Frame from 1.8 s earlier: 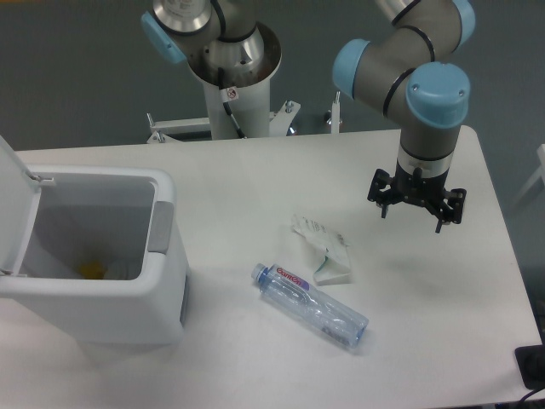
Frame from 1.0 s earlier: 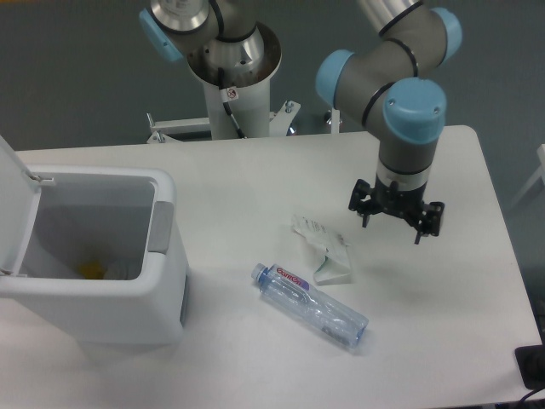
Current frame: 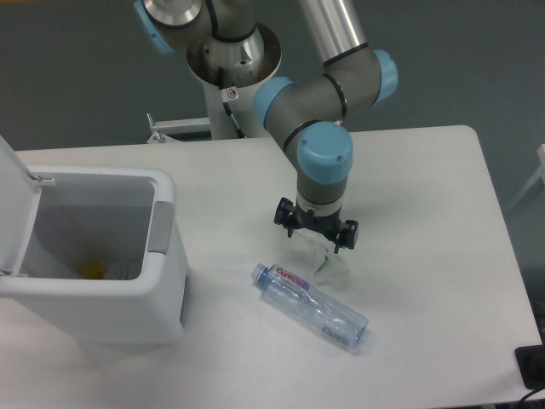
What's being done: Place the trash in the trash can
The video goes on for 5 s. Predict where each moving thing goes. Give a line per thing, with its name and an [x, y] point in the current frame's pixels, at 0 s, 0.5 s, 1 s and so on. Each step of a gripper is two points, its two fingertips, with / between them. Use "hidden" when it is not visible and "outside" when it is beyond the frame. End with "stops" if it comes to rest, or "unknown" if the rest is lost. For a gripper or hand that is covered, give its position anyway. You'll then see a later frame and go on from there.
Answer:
white plastic wrapper: [324, 248] [326, 250] [327, 252] [323, 256] [330, 263] [323, 266] [277, 260] [162, 232] [137, 253] [126, 263] [124, 265]
gripper: [335, 246]/[292, 232] [337, 252]/[297, 241] [319, 248]/[319, 248] [324, 248]/[324, 248] [336, 258]/[336, 258] [345, 266]/[345, 266] [292, 242]/[292, 242] [173, 212]/[173, 212] [115, 212]/[103, 205] [163, 230]/[100, 198] [293, 242]/[234, 227]

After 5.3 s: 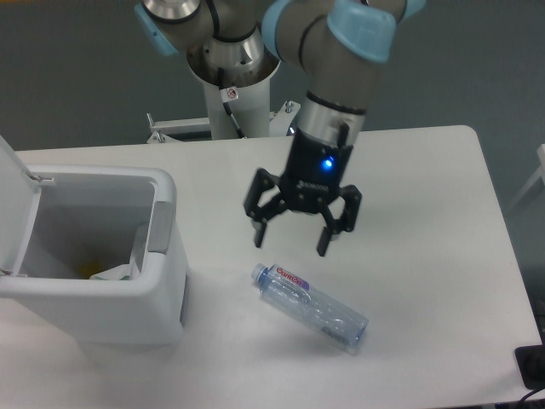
clear plastic water bottle: [312, 307] [312, 307] [312, 307] [312, 307] [311, 307] [310, 304] [314, 299] [321, 297] [325, 288] [260, 277] [136, 268]
gripper: [322, 252]/[265, 244] [364, 272]/[316, 276] [353, 290]/[311, 306] [351, 296]/[312, 319] [353, 306]/[319, 333] [347, 320]/[329, 336] [348, 319]/[333, 332] [361, 317]/[345, 331] [377, 299]/[357, 309] [304, 292]/[273, 292] [145, 295]/[108, 287]

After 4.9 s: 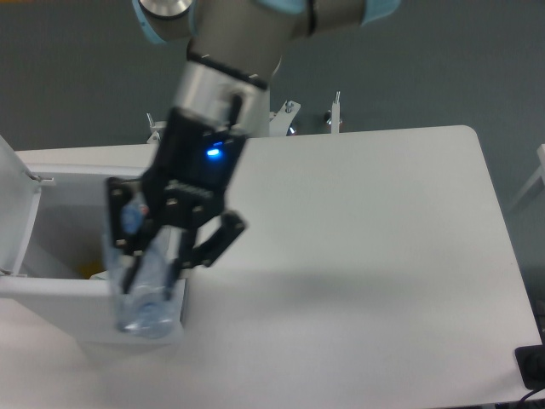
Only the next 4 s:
clear plastic water bottle: [142, 268] [90, 268] [75, 252] [66, 242] stops
gripper: [158, 292]/[122, 284] [95, 297]/[49, 283] [117, 283]/[35, 259] [188, 273]/[112, 260] [325, 263]/[254, 259] [441, 239]/[380, 241] [461, 219]/[404, 210] [440, 203]/[393, 184] [422, 208]/[378, 185]

